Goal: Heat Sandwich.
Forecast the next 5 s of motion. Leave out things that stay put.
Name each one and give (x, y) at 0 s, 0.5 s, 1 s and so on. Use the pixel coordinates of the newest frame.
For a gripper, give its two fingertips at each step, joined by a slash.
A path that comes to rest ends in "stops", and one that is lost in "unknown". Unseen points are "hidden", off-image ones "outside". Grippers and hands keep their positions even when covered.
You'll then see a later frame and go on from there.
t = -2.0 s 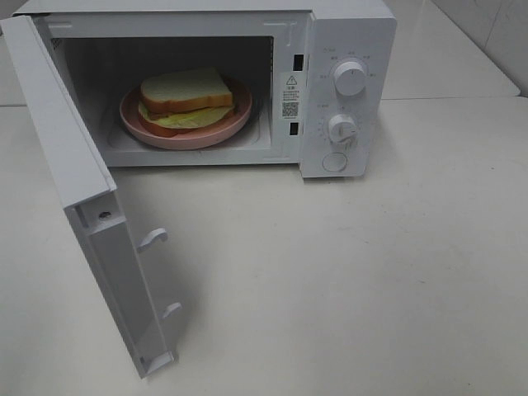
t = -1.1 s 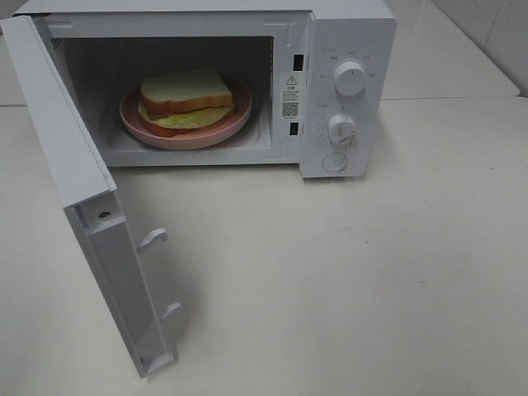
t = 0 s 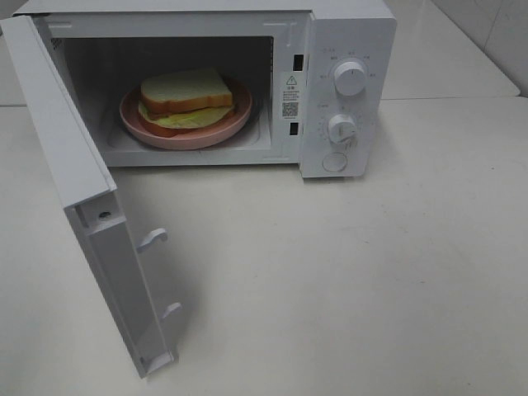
white microwave door: (89, 188) (89, 188) (89, 188) (89, 188) (89, 188) (99, 182) (125, 165) (150, 148) (156, 132) (163, 116) (169, 99)
left gripper: outside outside outside outside outside outside outside (103, 133)/(109, 138) (147, 116)/(154, 119) (192, 98)/(199, 101) (236, 81)/(244, 82)

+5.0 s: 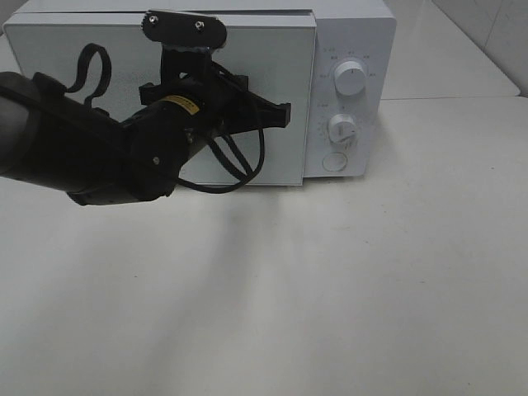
left gripper: (236, 81)/(244, 82) (245, 79)/(254, 81) (241, 79)/(249, 82) (267, 117)/(275, 121) (305, 226)/(309, 234) (179, 206)/(173, 216) (74, 177)/(67, 188) outside outside outside outside

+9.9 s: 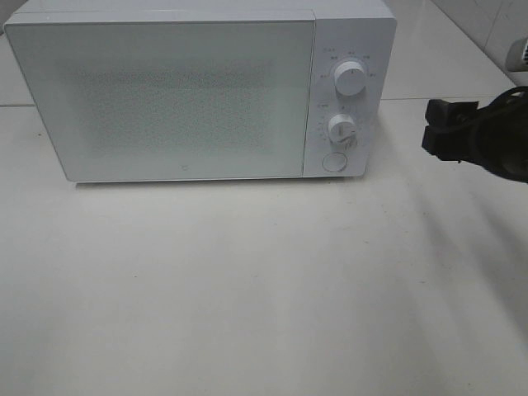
right gripper: (432, 107)/(483, 110) (388, 117)/(441, 119) (345, 127)/(399, 127) (317, 131)/(372, 131) (315, 129)/(367, 129) (328, 130)/(356, 130) (328, 130)/(356, 130) (328, 130)/(356, 130) (329, 125)/(355, 134) (334, 120)/(350, 139) (340, 116)/(345, 142)

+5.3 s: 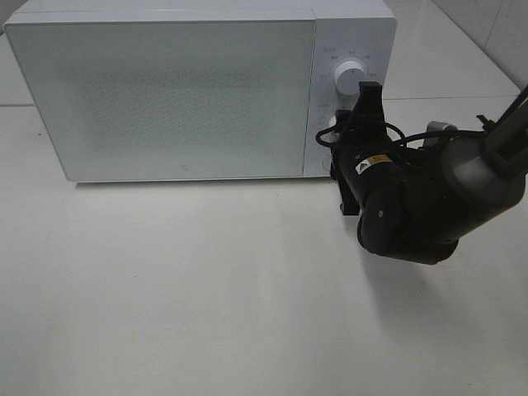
right gripper: (343, 115)/(341, 143) (346, 115)/(338, 143) (346, 115)/(339, 143) (349, 111)/(340, 149) (354, 106)/(342, 160) (357, 108)/(346, 164) (362, 112)/(356, 170) (368, 129)/(372, 180) (341, 170)/(335, 191) (357, 257)/(367, 269) (394, 252)/(408, 267)

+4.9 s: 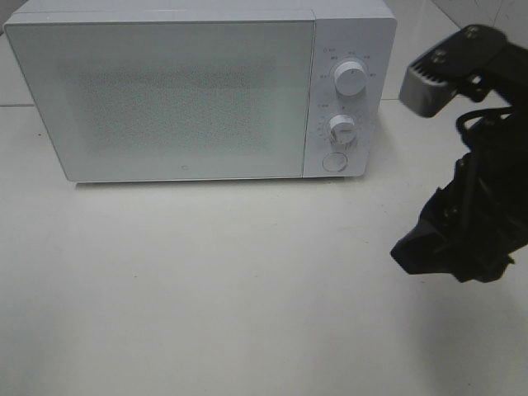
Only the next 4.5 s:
right gripper: (394, 252)/(408, 267) outside outside outside outside outside outside outside (521, 46)/(526, 51) (475, 82)/(520, 86)

